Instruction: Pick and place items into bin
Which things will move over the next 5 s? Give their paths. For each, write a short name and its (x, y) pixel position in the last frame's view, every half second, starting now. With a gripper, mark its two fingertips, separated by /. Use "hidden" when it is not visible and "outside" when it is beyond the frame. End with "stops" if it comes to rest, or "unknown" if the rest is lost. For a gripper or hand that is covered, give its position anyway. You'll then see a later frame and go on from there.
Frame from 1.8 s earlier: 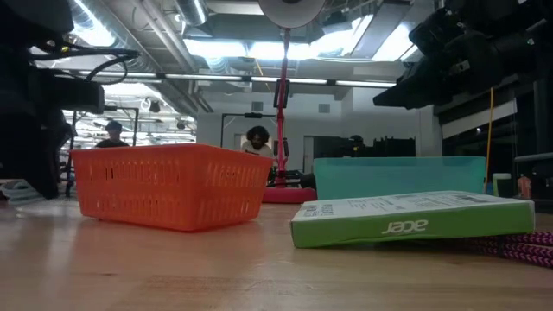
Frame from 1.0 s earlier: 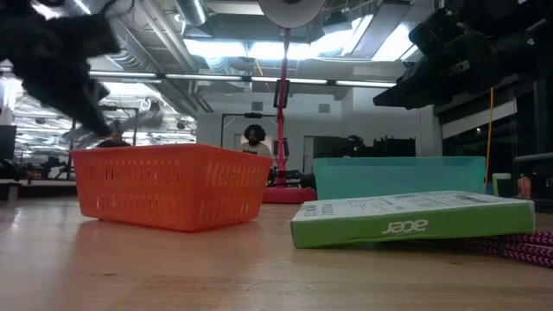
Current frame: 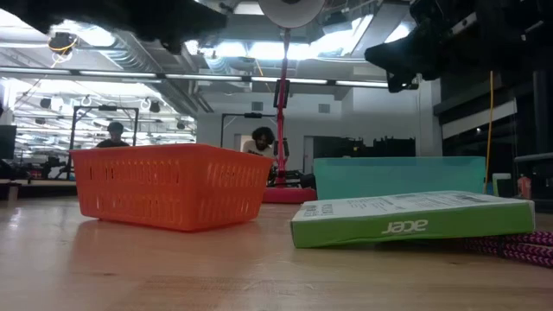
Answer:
coiled white cable: (227, 15) (265, 40) (302, 41) (303, 45) (304, 48) (307, 49) (320, 52) (339, 73) (356, 107) (373, 140) (378, 157)
robot's left gripper: (226, 25)/(226, 24) (265, 49)/(265, 49) (306, 44)/(307, 43) (306, 50)/(307, 50) (306, 57)/(306, 57) (302, 56)/(305, 55) (275, 45)/(276, 45) (229, 54)/(229, 54) stops
robot's right gripper: (365, 54)/(365, 54) (347, 48)/(338, 57) (302, 29)/(296, 42) (301, 24)/(295, 37) (298, 32)/(297, 33) (298, 35)/(298, 35) (310, 35)/(310, 36) (339, 69)/(339, 70) (353, 106)/(353, 106) (362, 130)/(362, 130) (364, 157)/(364, 158)

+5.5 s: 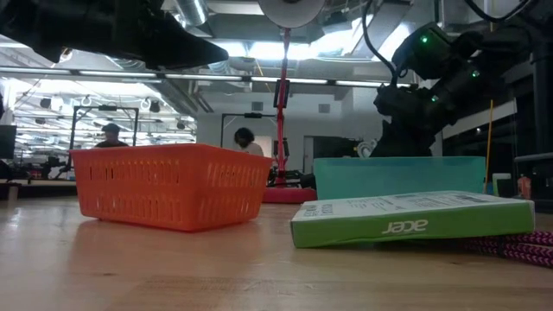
robot's left gripper: (228, 55)/(228, 55) (228, 55)/(228, 55) (228, 55)/(228, 55) (227, 53)/(227, 53) (219, 60)/(217, 58) (223, 65)/(210, 57) (222, 72)/(207, 66) (144, 141)/(108, 134) (30, 108)/outside (11, 134)/outside outside
robot's right gripper: (366, 169)/(367, 170) (365, 168)/(368, 171) (361, 157)/(363, 159) (357, 120)/(357, 120) (351, 71)/(351, 71) (351, 70)/(351, 70) (348, 74)/(348, 74) (326, 78)/(326, 78) (323, 75)/(323, 76) (317, 51)/(317, 51) (318, 55)/(318, 56)

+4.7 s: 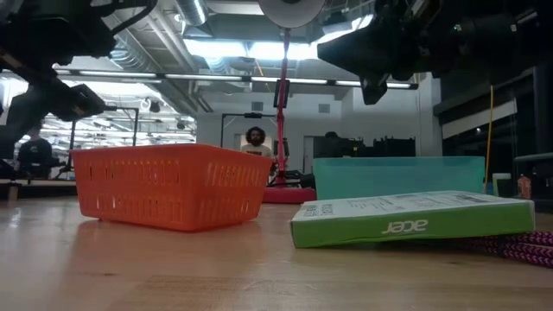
robot's left gripper: (6, 141)/outside outside outside outside outside outside outside outside outside outside outside

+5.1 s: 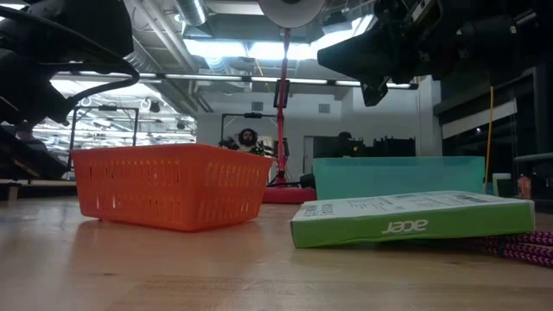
robot's left gripper: outside outside outside outside outside outside outside (17, 144)/outside (55, 154)/(14, 140) (83, 158)/(48, 151) (60, 159)/(31, 145)
robot's right gripper: (318, 57)/(318, 57) (315, 65)/(315, 65) stops

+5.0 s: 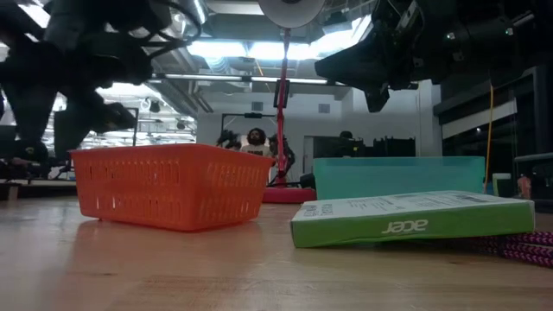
robot's left gripper: (60, 159)/(31, 145) (75, 150)/(47, 125) (35, 168)/outside (31, 180)/outside (5, 193)/outside outside outside outside outside outside outside

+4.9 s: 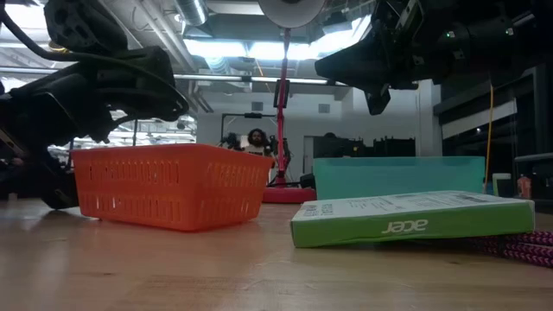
orange plastic basket: (171, 186) (171, 186) (171, 186) (171, 186) (171, 186) (182, 185) (201, 185) (206, 186) stops
white box with green edge: hidden hidden hidden hidden hidden hidden (130, 86) (169, 85) (191, 95) (199, 103) (212, 117)
robot's left gripper: outside outside outside outside outside (6, 78)/(0, 75) (115, 58)/(112, 57) (141, 48)/(139, 48) (167, 62)/(165, 62) (175, 68)/(173, 69) (189, 83)/(188, 83)

